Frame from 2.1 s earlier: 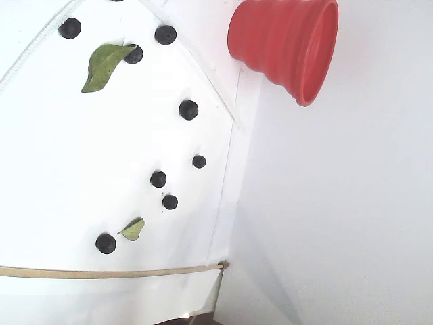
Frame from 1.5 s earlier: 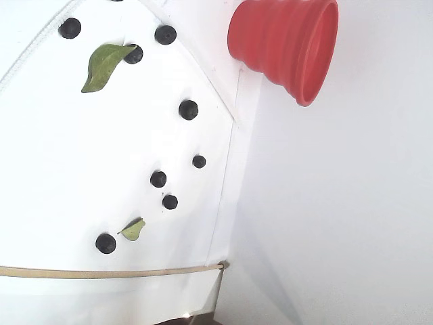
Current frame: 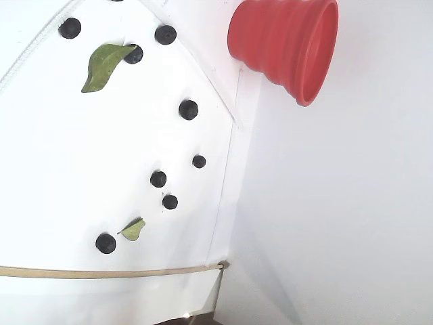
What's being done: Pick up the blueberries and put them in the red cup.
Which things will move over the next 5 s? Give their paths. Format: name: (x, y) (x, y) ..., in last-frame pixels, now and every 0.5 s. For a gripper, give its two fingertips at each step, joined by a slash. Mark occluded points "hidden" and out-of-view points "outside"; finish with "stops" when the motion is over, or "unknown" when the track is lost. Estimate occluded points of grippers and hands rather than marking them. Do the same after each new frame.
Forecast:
black gripper with pink fingertips: outside outside outside outside outside outside outside outside outside (303, 287)/(302, 312) (303, 261)/(301, 287)

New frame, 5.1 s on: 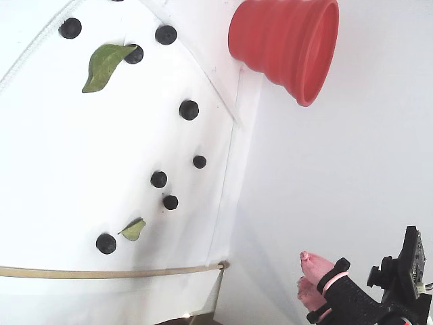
black gripper with pink fingertips: (303, 255)/(300, 282) (282, 241)/(281, 269) (256, 229)/(259, 259) (233, 222)/(238, 251) (220, 210)/(226, 240) (207, 198)/(213, 230) (191, 188)/(198, 221) (173, 178)/(180, 213) (167, 171)/(174, 206) (162, 164)/(168, 199) (157, 162)/(163, 195)

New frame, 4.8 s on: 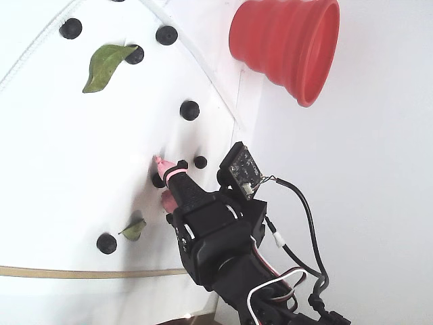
small dark blueberry: (158, 179) (160, 182) (160, 182) (159, 188) (175, 188) (195, 179) (204, 177) (245, 155) (286, 132) (327, 110) (332, 105)
black gripper with pink fingertips: (158, 160)/(164, 195) (155, 165)/(161, 194) (156, 165)/(161, 193) (153, 171)/(160, 200) (167, 171)/(175, 200) (187, 162)/(195, 191) (195, 160)/(204, 189) (238, 137)/(244, 167) (281, 114)/(284, 144) (324, 91)/(325, 122) (327, 86)/(328, 116)

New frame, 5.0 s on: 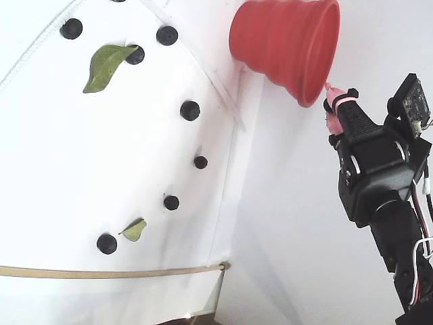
small dark blueberry: (332, 105) (329, 95) (328, 77) (325, 68) hidden hidden hidden hidden hidden hidden hidden
black gripper with pink fingertips: (327, 86)/(328, 116) (326, 77)/(327, 106) (329, 61)/(330, 90) (330, 54)/(332, 83) (328, 59)/(330, 90) (327, 74)/(329, 105) (326, 89)/(327, 120) (303, 97)/(305, 129) (280, 105)/(283, 137) (230, 121)/(238, 152) (212, 116)/(220, 148)

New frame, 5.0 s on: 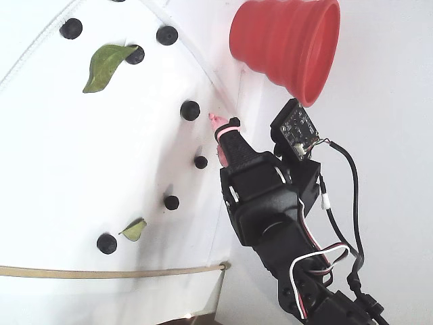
large dark blueberry: (189, 110) (189, 110) (189, 110) (190, 111) (191, 111) (192, 112) (196, 111) (221, 102) (256, 91) (285, 85) (311, 81)
black gripper with pink fingertips: (212, 116)/(220, 148) (196, 104)/(205, 137) (188, 93)/(197, 127) (180, 93)/(191, 126) (181, 94)/(192, 125) (181, 96)/(193, 124) (183, 95)/(196, 123) (208, 84)/(221, 114) (242, 71)/(254, 105) (271, 64)/(284, 99) (296, 60)/(309, 95)

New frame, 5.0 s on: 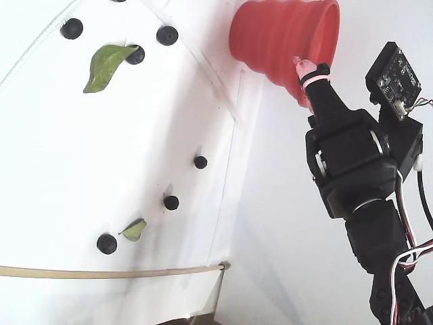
large dark blueberry: (311, 81) (330, 92) (348, 85) hidden hidden hidden hidden hidden hidden hidden hidden
black gripper with pink fingertips: (296, 60)/(309, 95) (318, 72)/(328, 106) (337, 65)/(344, 99) (334, 64)/(341, 97) (330, 63)/(338, 95) (328, 64)/(337, 97) (336, 78)/(344, 113) (337, 100)/(342, 134) (324, 120)/(329, 153) (311, 140)/(315, 173) (310, 155)/(312, 186)

